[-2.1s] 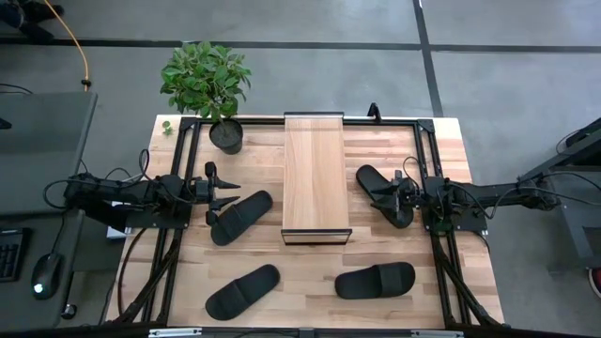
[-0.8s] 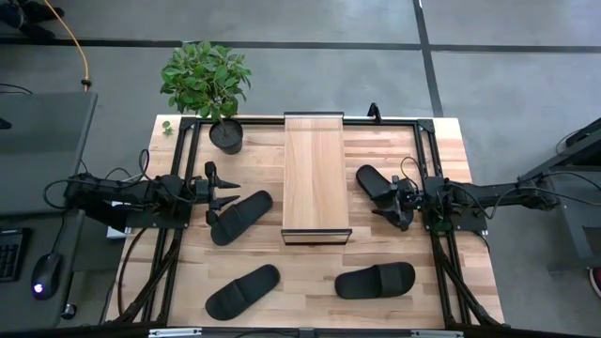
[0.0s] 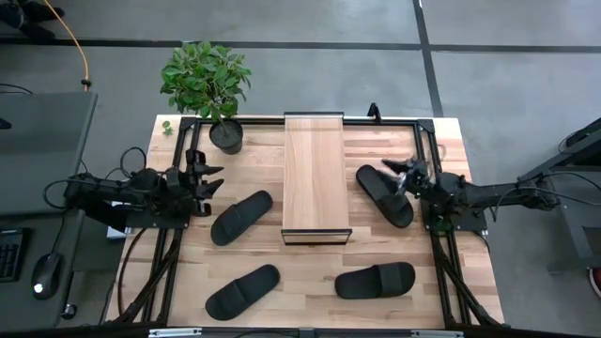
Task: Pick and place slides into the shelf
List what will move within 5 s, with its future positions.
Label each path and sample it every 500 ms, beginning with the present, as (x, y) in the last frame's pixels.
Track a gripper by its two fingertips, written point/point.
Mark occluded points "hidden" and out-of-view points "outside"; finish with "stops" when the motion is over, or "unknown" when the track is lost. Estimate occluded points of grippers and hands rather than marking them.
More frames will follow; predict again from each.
robot's right gripper: (376, 168)/(381, 159) (385, 164)/(388, 153) (384, 169)/(390, 157) (381, 173)/(387, 161) (378, 184)/(383, 172) (375, 205)/(381, 193) (374, 222)/(380, 210) (366, 235)/(370, 222) (377, 256)/(380, 245) (384, 266)/(386, 254) (388, 266)/(391, 255)

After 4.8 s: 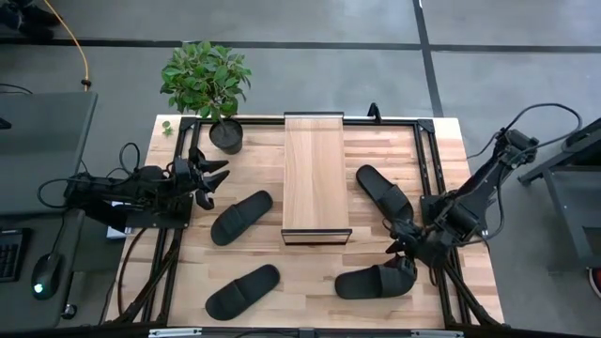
black slide sandal: (375, 281) (375, 281) (375, 281) (375, 281) (375, 281) (374, 281) (372, 280) (371, 274) (369, 267) (367, 261) (362, 258)
robot's right gripper: (384, 265)/(386, 253) (394, 269)/(398, 258) (399, 280)/(404, 271) (398, 286)/(403, 278) (395, 289)/(400, 280) (392, 289)/(397, 281) (387, 287)/(391, 280) (389, 280)/(390, 279) (389, 274)/(389, 273) (384, 267)/(384, 267) (381, 267)/(381, 266)

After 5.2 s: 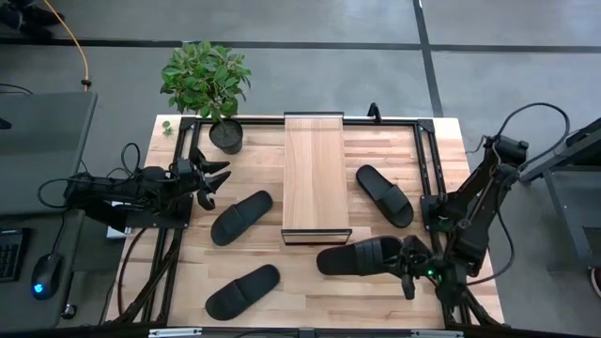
black slide sandal: (361, 256) (342, 251) (324, 234) (315, 213) (315, 203) (317, 207) (322, 208) (323, 210) stops
robot's right gripper: (377, 266)/(377, 266) (361, 260)/(361, 259) (343, 247)/(343, 247) (336, 219)/(336, 219) (333, 212)/(334, 211) (335, 218)/(335, 218) (337, 218)/(337, 218) (339, 218)/(339, 217) (337, 212)/(337, 212) (334, 217)/(335, 217) (334, 221)/(335, 221)

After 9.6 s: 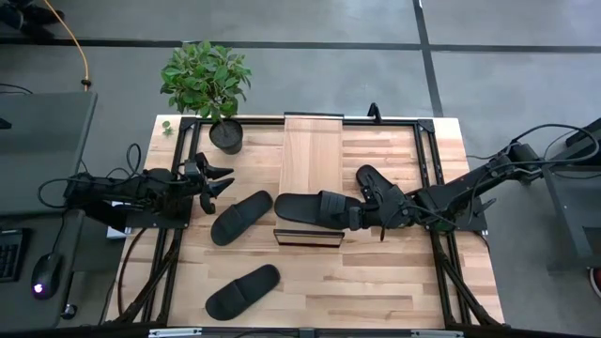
robot's left gripper: (234, 171)/(235, 178) (234, 171)/(235, 178) (234, 171)/(235, 178) (234, 171)/(235, 178) (234, 171)/(235, 178) (234, 171)/(235, 178) (235, 174)/(236, 181) (235, 194)/(232, 202) (234, 195)/(232, 203) (234, 189)/(234, 196) (234, 187)/(234, 195)
robot's right gripper: (329, 216)/(337, 214) (335, 236)/(338, 224) (334, 234)/(338, 223) (339, 229)/(342, 217) (361, 211)/(364, 198) (361, 205)/(365, 193) (361, 191)/(368, 180) (357, 187)/(365, 175) (342, 216)/(341, 197) (340, 210)/(342, 191) (358, 201)/(363, 183)

